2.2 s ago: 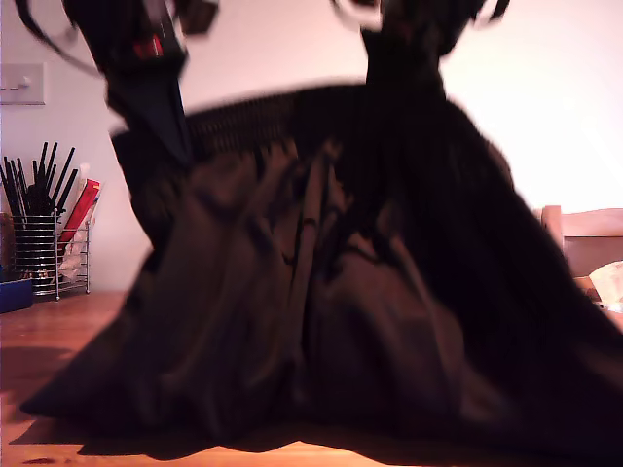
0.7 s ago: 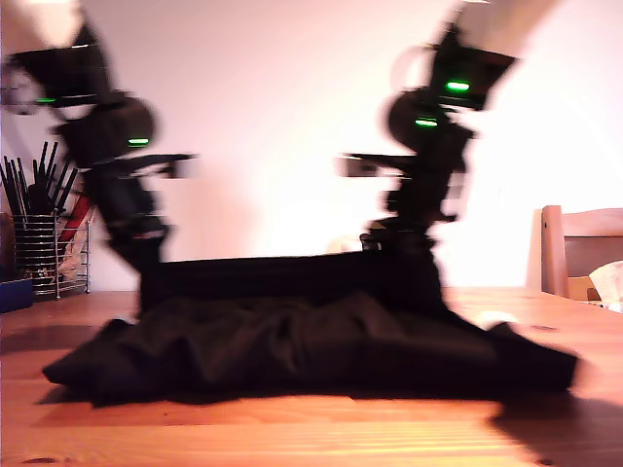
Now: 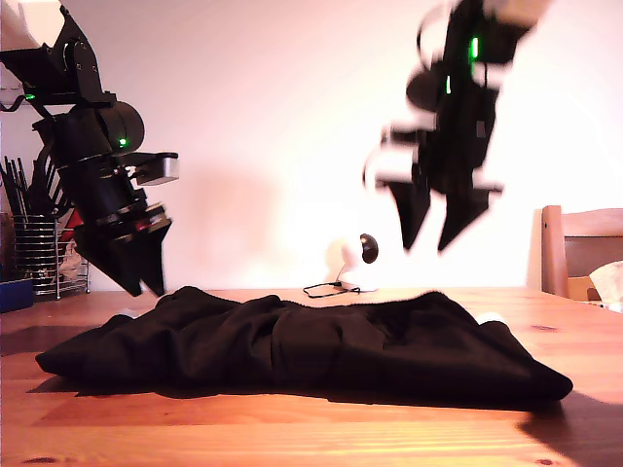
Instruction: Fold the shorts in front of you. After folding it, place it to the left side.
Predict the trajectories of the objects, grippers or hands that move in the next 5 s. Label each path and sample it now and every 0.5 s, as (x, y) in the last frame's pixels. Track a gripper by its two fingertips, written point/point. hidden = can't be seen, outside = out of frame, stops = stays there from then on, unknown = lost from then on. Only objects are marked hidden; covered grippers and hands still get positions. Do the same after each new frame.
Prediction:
black shorts with white trim: (305, 350) (305, 350) (305, 350) (299, 350) (292, 351) (289, 352) (287, 353) (287, 353) (284, 353) (270, 355) (253, 360)
left gripper: (135, 295)/(160, 295) (135, 311)/(166, 295) (133, 325)/(166, 314) (112, 342)/(138, 334) (85, 354)/(102, 346) (84, 334)/(108, 326) (88, 316)/(118, 308) (115, 311)/(143, 300) (128, 332)/(154, 320) (102, 350)/(127, 344) (105, 342)/(120, 338)
right gripper: (407, 251)/(439, 252) (420, 239)/(457, 250) (413, 291)/(429, 295) (437, 332)/(445, 333) (468, 358)/(477, 359) (450, 355)/(460, 358) (430, 350)/(440, 353) (400, 332)/(408, 335) (391, 322)/(399, 324) (428, 323)/(436, 325) (412, 342)/(420, 344)

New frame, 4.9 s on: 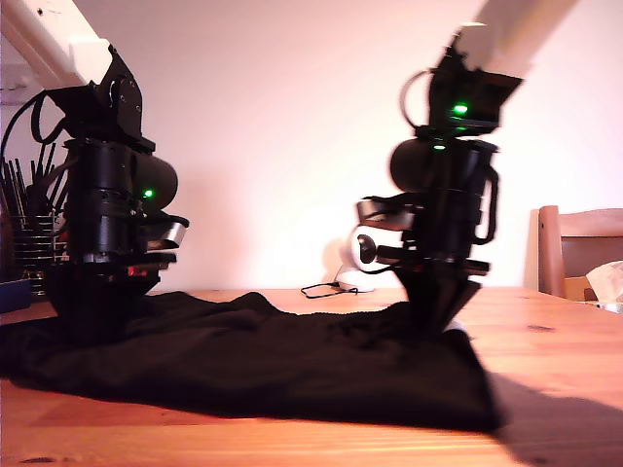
black shorts with white trim: (258, 358) (234, 366) (209, 374) (195, 377) stops
left gripper: (95, 343)/(111, 340) (145, 334)/(158, 330) (194, 325)/(205, 321) (228, 318)/(238, 314) (253, 301)/(265, 296) (240, 265)/(255, 259) (205, 219)/(218, 210) (144, 185)/(156, 175) (54, 267)/(67, 257) (13, 343)/(24, 336) (50, 364)/(57, 361)
right gripper: (424, 337)/(432, 339) (363, 365)/(372, 367) (302, 393)/(311, 395) (251, 401)/(261, 404) (229, 379)/(239, 382) (264, 267)/(272, 270) (333, 240)/(340, 244) (362, 267)/(370, 271) (371, 255)/(388, 269) (370, 242)/(405, 274) (373, 243)/(421, 287)

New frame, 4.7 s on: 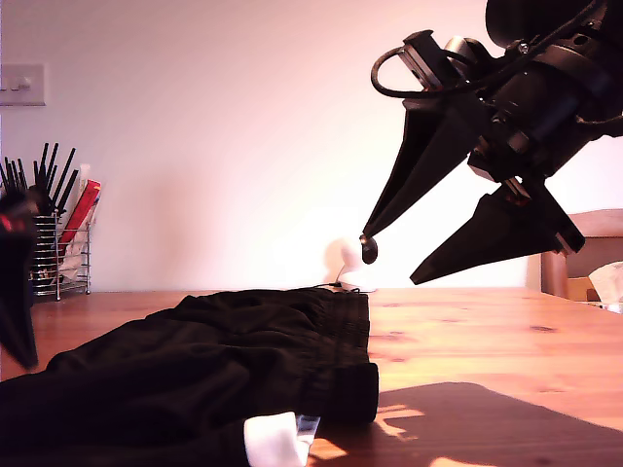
black shorts with white trim: (200, 376) (200, 376) (204, 376) (204, 376) (203, 376) (190, 377) (182, 377) (175, 377) (167, 377) (165, 371) (192, 340)
left gripper: (25, 370)/(34, 366) (66, 361)/(73, 357) (96, 365)/(102, 361) (96, 365)/(102, 361) (97, 365)/(103, 361) (94, 359)/(100, 355) (97, 359)/(103, 355) (69, 381)/(77, 375) (32, 408)/(42, 399) (5, 371)/(7, 361) (0, 297)/(0, 287)
right gripper: (363, 235)/(411, 281) (380, 248)/(428, 291) (373, 279)/(422, 330) (368, 317)/(418, 366) (332, 356)/(378, 409) (273, 369)/(321, 437) (231, 377)/(293, 446) (235, 385)/(280, 429) (248, 393)/(269, 406) (288, 355)/(304, 363) (397, 302)/(409, 313)

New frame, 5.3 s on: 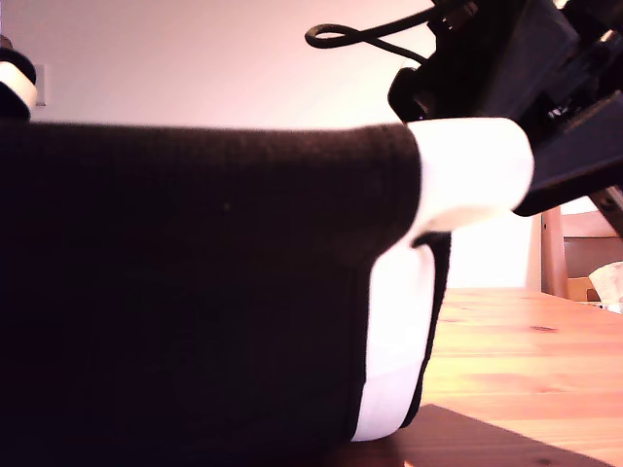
black shorts with white trim: (214, 284) (206, 230) (224, 219) (221, 234) (212, 256) (202, 279) (194, 292) (191, 271) (193, 280) (202, 337) (202, 334)
left gripper: (0, 238)/(0, 229) (0, 169)/(0, 160) (0, 121)/(8, 111) (16, 127)/(25, 118) (45, 142)/(54, 132) (77, 156)/(84, 145) (104, 162)/(111, 150) (113, 134)/(121, 122) (129, 159)/(137, 148) (156, 265)/(163, 256) (174, 265)/(181, 255)
right gripper: (407, 229)/(414, 243) (410, 150)/(418, 164) (458, 83)/(467, 98) (398, 90)/(405, 105) (370, 114)/(378, 127) (358, 138)/(368, 148) (348, 153)/(359, 161) (343, 133)/(354, 141) (348, 159)/(358, 168) (370, 256)/(378, 265) (365, 264)/(376, 277)

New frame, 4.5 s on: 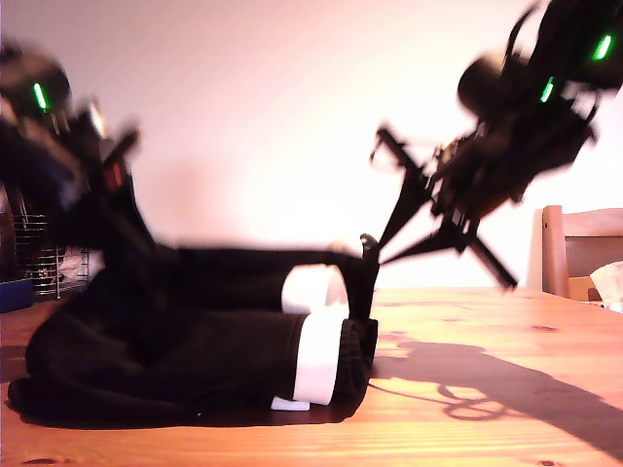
black shorts with white trim: (202, 337) (202, 334) (201, 332) (201, 332) (204, 339) (209, 346) (219, 354) (225, 361) (224, 367) stops
left gripper: (156, 265)/(163, 256) (174, 265)/(181, 255) (180, 256)/(196, 239) (179, 250)/(206, 226) (199, 267)/(215, 253) (218, 291)/(227, 283) (239, 341)/(250, 333) (249, 374)/(260, 367) (243, 384)/(253, 377) (236, 389)/(246, 383) (236, 389)/(246, 383)
right gripper: (370, 256)/(378, 265) (365, 264)/(376, 277) (329, 246)/(344, 265) (273, 219)/(291, 241) (261, 235)/(272, 249) (255, 256)/(262, 264) (273, 297)/(281, 303) (286, 322)/(293, 327) (289, 325)/(296, 328) (300, 306)/(307, 309) (301, 224)/(307, 228)

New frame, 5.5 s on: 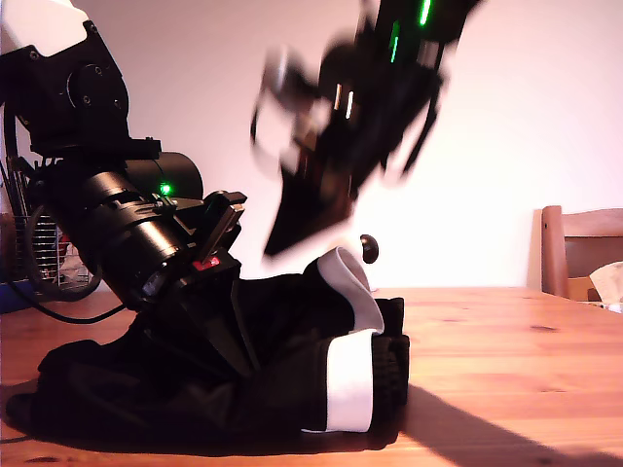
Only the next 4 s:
left gripper: (247, 377)/(258, 370) (247, 385)/(257, 377) (246, 390)/(257, 382) (274, 357)/(283, 349) (259, 302)/(267, 296) (187, 206)/(193, 199) (138, 209)/(144, 202) (109, 240)/(114, 234) (79, 271)/(85, 265)
right gripper: (265, 253)/(271, 257) (272, 291)/(279, 295) (277, 321)/(285, 325) (311, 252)/(317, 256) (323, 234)/(330, 239) (333, 195)/(338, 198) (351, 177)/(356, 182) (377, 213)/(386, 219) (404, 249)/(416, 257)

